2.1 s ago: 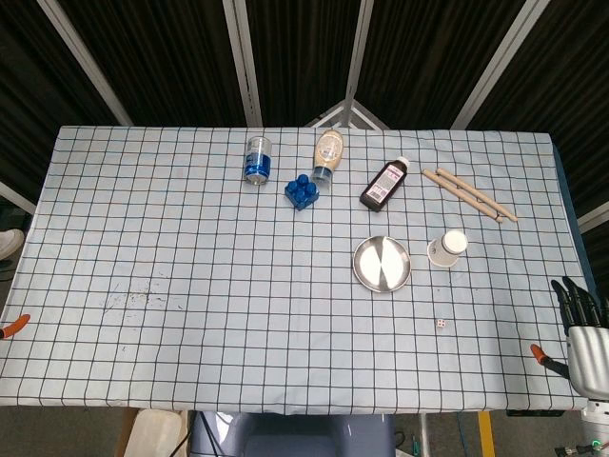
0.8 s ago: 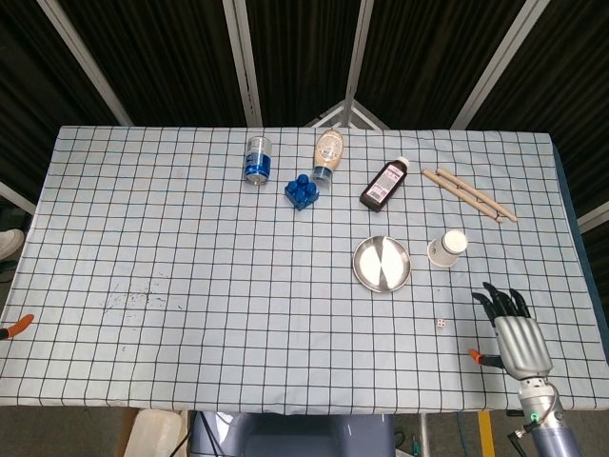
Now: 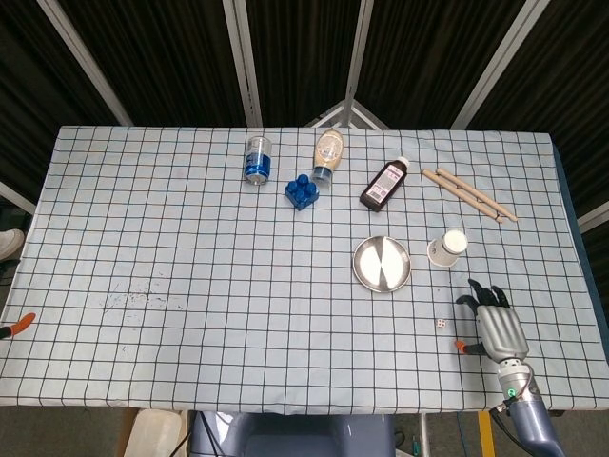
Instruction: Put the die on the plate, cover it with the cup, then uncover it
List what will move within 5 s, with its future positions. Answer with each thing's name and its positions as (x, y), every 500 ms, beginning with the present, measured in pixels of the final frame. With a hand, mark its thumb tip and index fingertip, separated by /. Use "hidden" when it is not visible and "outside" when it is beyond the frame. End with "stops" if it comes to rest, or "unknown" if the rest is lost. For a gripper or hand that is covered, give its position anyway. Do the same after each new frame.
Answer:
small white die: (441, 324) (441, 324) (441, 324) (441, 324) (441, 324) (441, 324) (440, 324) (438, 323) (425, 314) (381, 294) (375, 275)
left robot hand: (33, 315)/(0, 264) (34, 315)/(3, 264) (34, 314)/(8, 263) (35, 314)/(18, 262) (36, 314)/(21, 261) (37, 314)/(23, 261) (38, 313)/(24, 261) (38, 313)/(24, 261) (37, 313)/(22, 260) (35, 312)/(12, 259) (32, 311)/(0, 258)
right robot hand: (457, 343)/(457, 302) (449, 339)/(450, 308) (447, 331)/(447, 310) (443, 329)/(441, 310) (440, 328)/(440, 311) (440, 328)/(441, 316) (440, 328)/(441, 318) (438, 327)/(440, 318) (425, 318)/(426, 309) (383, 299)/(382, 288) (376, 280)/(376, 270)

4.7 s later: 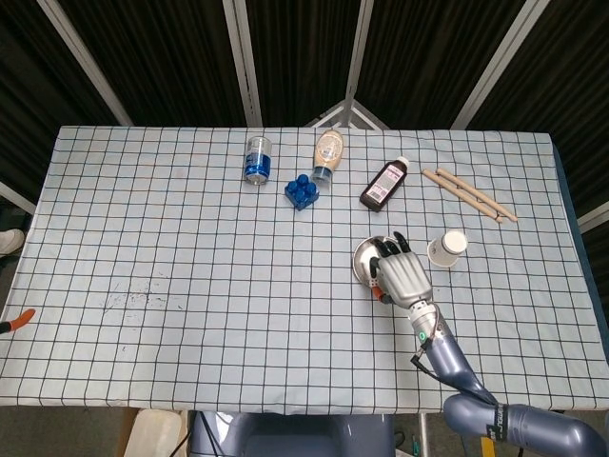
small white die: (373, 283) (376, 270) (379, 263) (381, 262) (381, 262) (381, 262) (381, 262) (381, 262) (381, 262) (381, 262) hidden
white paper cup: (447, 248) (447, 248) (447, 248) (447, 248) (447, 248) (447, 248) (447, 248) (446, 248) (443, 248) (432, 245) (395, 254)
left robot hand: (33, 311)/(0, 259) (31, 310)/(0, 258) (30, 309)/(0, 257) (30, 309)/(0, 257) (31, 310)/(0, 258) (31, 310)/(0, 258) (31, 310)/(0, 258) (34, 310)/(14, 259) (34, 310)/(16, 258) (32, 310)/(3, 258) (32, 309)/(0, 258)
right robot hand: (375, 288)/(374, 277) (376, 275)/(377, 265) (380, 268)/(379, 258) (387, 272)/(378, 235) (406, 267)/(399, 209) (446, 266)/(444, 212) (452, 268)/(452, 219) (453, 259)/(450, 227) (451, 255)/(447, 228) (440, 253)/(436, 225) (403, 261)/(397, 233)

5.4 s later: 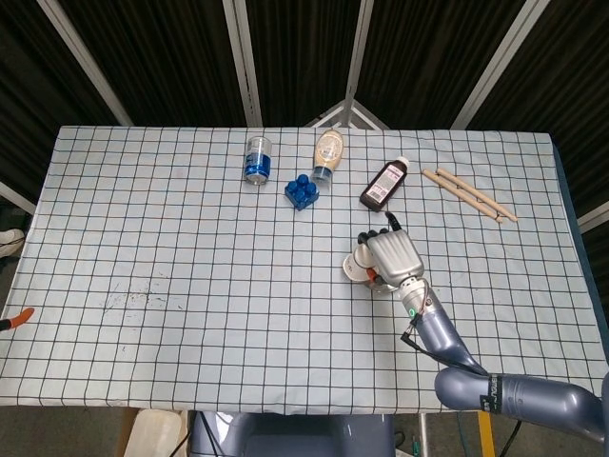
white paper cup: (361, 264) (380, 255) (386, 261) (380, 255) (390, 256) (389, 270) (371, 270) (385, 258) (382, 261) (378, 260) (386, 254)
left robot hand: (32, 309)/(0, 258) (32, 310)/(4, 258) (34, 310)/(19, 260) (33, 310)/(16, 260) (33, 310)/(10, 260) (34, 311)/(16, 261) (33, 311)/(12, 261) (34, 310)/(19, 262) stops
right robot hand: (369, 270)/(360, 242) (389, 263)/(380, 235) (394, 268)/(386, 240) (387, 264)/(379, 237) (398, 265)/(390, 236) (397, 278)/(387, 251) (378, 279)/(367, 253) (393, 268)/(385, 241) (389, 272)/(380, 246) (384, 272)/(375, 246) (393, 265)/(385, 238)

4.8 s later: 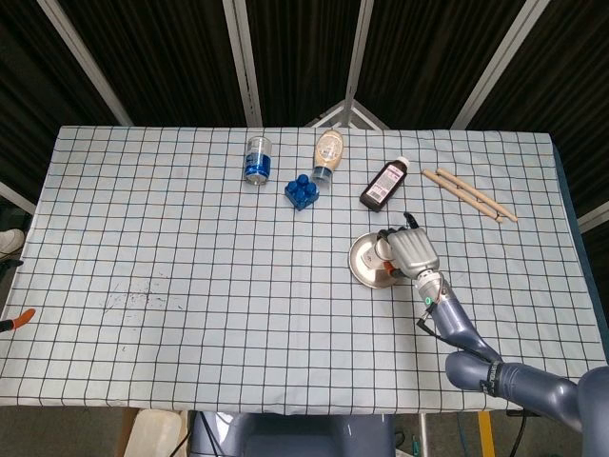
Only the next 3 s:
white paper cup: (380, 253) (395, 256) (426, 241) (459, 245) (456, 251) stops
right robot hand: (387, 264)/(379, 237) (402, 266)/(394, 239) (433, 252)/(426, 225) (464, 255)/(460, 228) (462, 265)/(457, 229) (477, 278)/(475, 219) (489, 293)/(495, 230)

